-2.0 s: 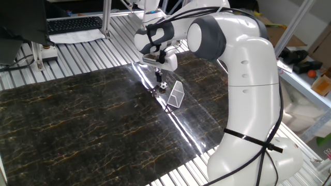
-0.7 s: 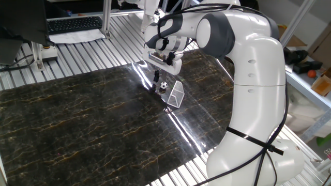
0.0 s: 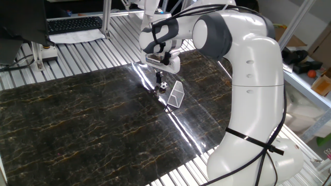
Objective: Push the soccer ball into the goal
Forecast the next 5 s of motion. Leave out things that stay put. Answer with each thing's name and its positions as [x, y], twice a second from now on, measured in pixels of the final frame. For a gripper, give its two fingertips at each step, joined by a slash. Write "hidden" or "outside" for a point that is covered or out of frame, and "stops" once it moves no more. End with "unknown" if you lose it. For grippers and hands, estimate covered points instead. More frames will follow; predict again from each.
small black and white soccer ball: [164, 85] [171, 91] [172, 94] stops
gripper: [159, 83]/[159, 83] [162, 89]/[162, 89] [159, 87]/[159, 87] [154, 80]/[154, 80] [151, 80]/[151, 80] [150, 79]/[150, 79] [146, 77]/[146, 77] [144, 73]/[144, 73] [145, 70]/[145, 70] [148, 67]/[147, 67] [148, 66]/[148, 66]

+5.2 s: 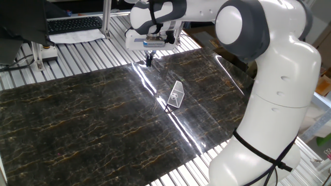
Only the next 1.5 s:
gripper: [148, 67]/[148, 67] [148, 65]/[148, 65] [150, 59]/[150, 59] [151, 59]/[151, 59]

